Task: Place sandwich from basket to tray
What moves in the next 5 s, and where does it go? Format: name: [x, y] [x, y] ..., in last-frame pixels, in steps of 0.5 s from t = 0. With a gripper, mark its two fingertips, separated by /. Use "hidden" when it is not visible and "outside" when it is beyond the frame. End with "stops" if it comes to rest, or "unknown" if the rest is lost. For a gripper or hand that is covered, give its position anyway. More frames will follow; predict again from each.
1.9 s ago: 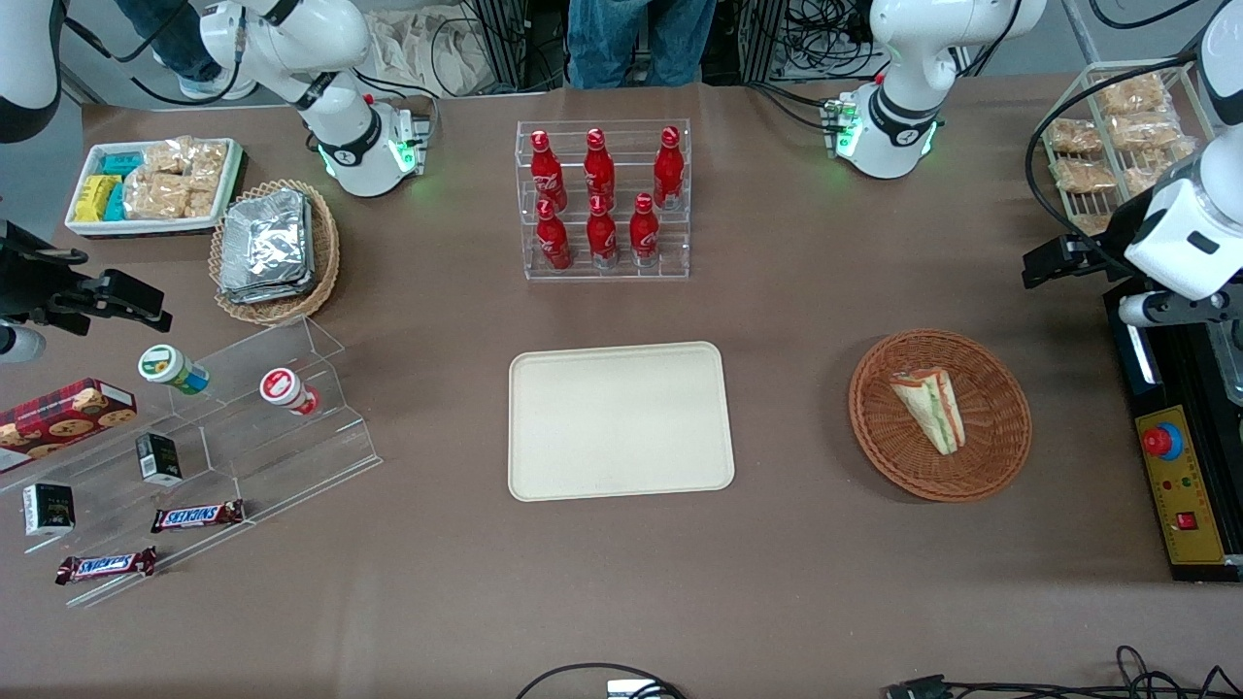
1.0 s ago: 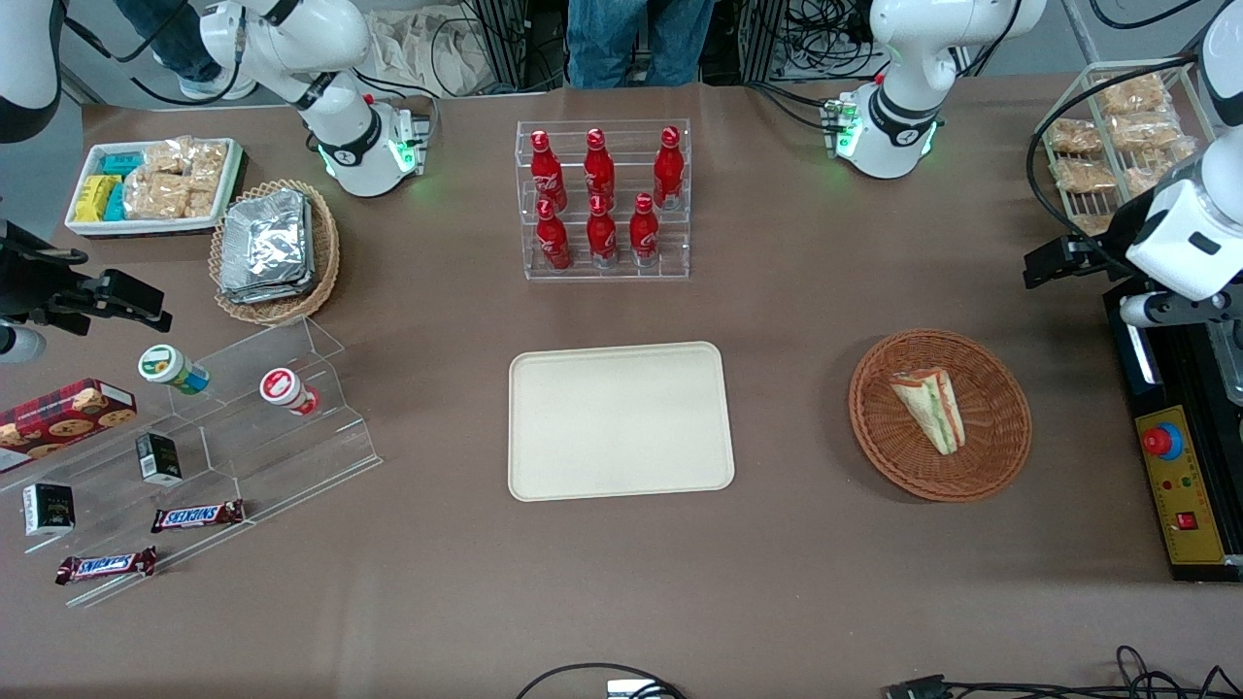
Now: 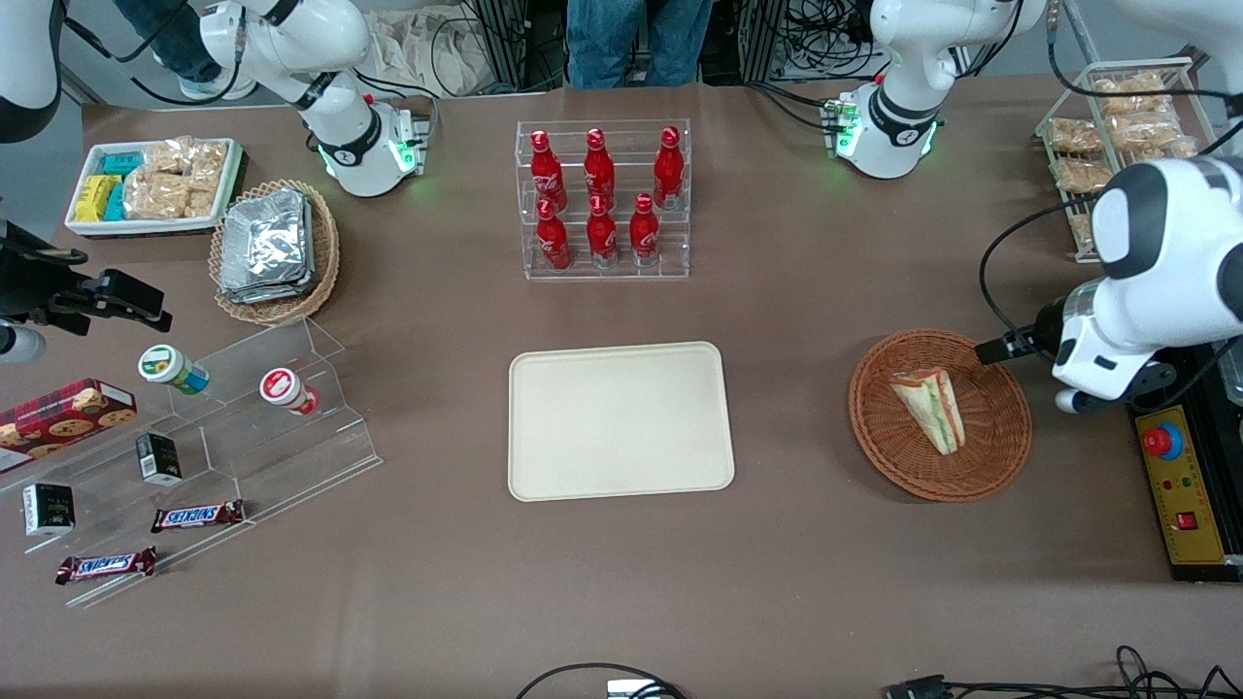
wrapped triangular sandwich: [932, 408] [932, 408] [932, 408] [932, 408] [932, 408] [921, 399] [870, 388] hidden hidden hidden hidden
gripper: [980, 353]/[1036, 333] [951, 384]/[998, 358] [927, 403]/[969, 375] [910, 412]/[950, 383] [912, 405]/[932, 390] [919, 391]/[929, 385] [859, 378]/[870, 375] [788, 362]/[798, 360] [720, 358]/[730, 359] [693, 378]/[705, 379] [700, 393]/[713, 393]

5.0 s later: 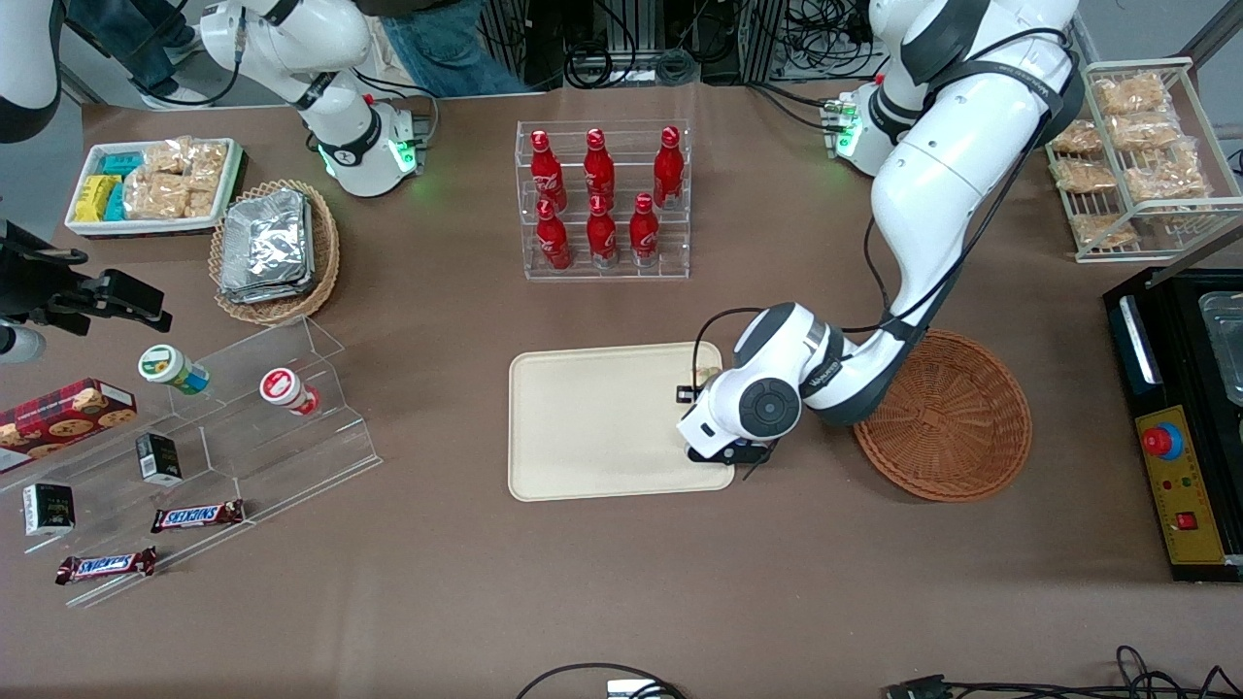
gripper: [700, 393]/[712, 393] [694, 398]/[714, 398] [687, 412]/[738, 410] [780, 406]/[841, 396] [965, 352]/[1041, 349] [1039, 284]/[1124, 279] [1027, 274]/[1110, 270] [1026, 276]/[1108, 272] [1021, 276]/[1105, 271] [1028, 271]/[1110, 270] [1016, 266]/[1096, 266]

